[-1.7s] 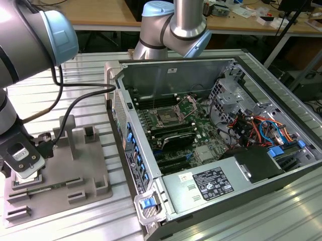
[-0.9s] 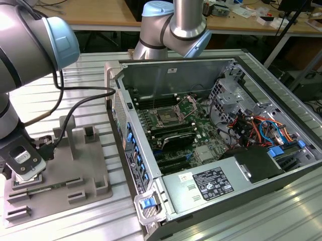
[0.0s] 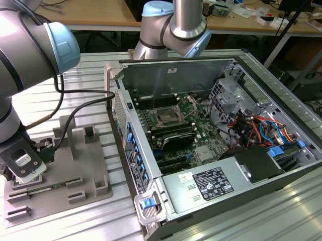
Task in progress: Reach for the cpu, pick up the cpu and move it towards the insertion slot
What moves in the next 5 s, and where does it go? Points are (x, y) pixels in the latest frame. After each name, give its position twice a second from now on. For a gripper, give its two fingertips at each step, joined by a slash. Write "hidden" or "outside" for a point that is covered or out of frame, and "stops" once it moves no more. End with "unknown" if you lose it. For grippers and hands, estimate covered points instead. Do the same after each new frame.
square silver CPU: (27, 176) (27, 176) (27, 176) (27, 176) (27, 176) (27, 176) (27, 176) (26, 176) (25, 174) (23, 172) (21, 170)
gripper: (46, 171)/(16, 178) (46, 171)/(16, 178) (45, 171)/(17, 178) (43, 172)/(20, 178) (43, 172)/(20, 178) (43, 172)/(20, 178) (42, 172)/(20, 178) (42, 172)/(20, 178) (41, 170)/(18, 176) (40, 169)/(17, 175) (38, 167)/(14, 173)

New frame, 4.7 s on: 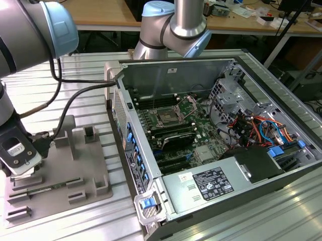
square silver CPU: (22, 171) (20, 169) (18, 167) (16, 165) (15, 164) (15, 163) (14, 162) (13, 160) (12, 159) (11, 157) (10, 156)
gripper: (39, 168)/(16, 174) (37, 166)/(14, 172) (36, 164)/(11, 170) (34, 163)/(10, 169) (34, 162)/(9, 168) (34, 162)/(9, 168) (33, 161)/(7, 167) (32, 159)/(6, 165) (31, 158)/(5, 164) (30, 157)/(4, 163) (30, 156)/(3, 162)

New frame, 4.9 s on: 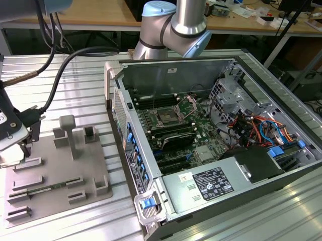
square silver CPU: (11, 156) (9, 155) (9, 154) (10, 153) (10, 152) (7, 148) (4, 143) (2, 139) (0, 135) stops
gripper: (30, 156)/(3, 162) (29, 155)/(2, 161) (28, 154)/(1, 160) (28, 153)/(1, 160) (31, 153)/(3, 159) (29, 150)/(1, 156) (26, 145)/outside (23, 140)/outside (20, 136)/outside stops

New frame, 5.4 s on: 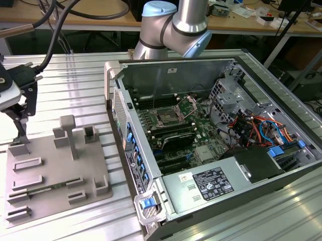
square silver CPU: (3, 135) (7, 134) (9, 133) (9, 132) (8, 130) (9, 128) (11, 128) (15, 127) (19, 127) (20, 125) (19, 123)
gripper: (25, 135)/outside (29, 135)/outside (31, 134)/(1, 140) (31, 134)/(1, 139) (30, 131)/outside (30, 130)/outside (33, 130)/(2, 136) (37, 129)/(6, 135) (40, 129)/(9, 134) (41, 128)/(11, 134) (41, 126)/(10, 131)

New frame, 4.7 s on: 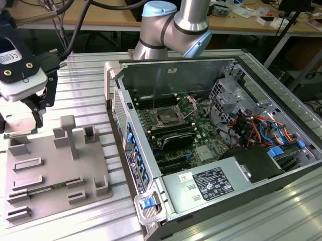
square silver CPU: (20, 125) (19, 122) (21, 121) (24, 120) (30, 119) (34, 118) (38, 118) (43, 117) (47, 117) (50, 116) (52, 116)
gripper: (41, 128)/(10, 133) (40, 124)/(9, 130) (41, 123)/(10, 128) (45, 122)/(14, 128) (49, 122)/(19, 127) (54, 121)/(24, 126) (57, 120)/(27, 126) (61, 120)/(32, 125) (64, 119)/(35, 125) (67, 119)/(39, 124) (69, 119)/(40, 124)

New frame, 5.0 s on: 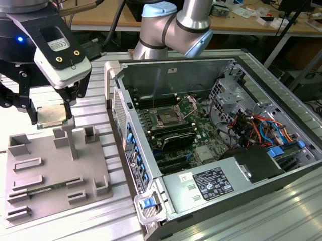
square silver CPU: (52, 116) (52, 116) (52, 116) (56, 115) (61, 115) (64, 114) (66, 114) (68, 114) (70, 114) (72, 114) (76, 113)
gripper: (69, 119)/(40, 124) (69, 119)/(41, 124) (69, 119)/(41, 124) (72, 118)/(44, 123) (78, 117)/(50, 122) (80, 117)/(52, 122) (81, 117)/(54, 122) (82, 117)/(55, 122) (83, 117)/(56, 122) (86, 116)/(59, 121) (91, 116)/(64, 120)

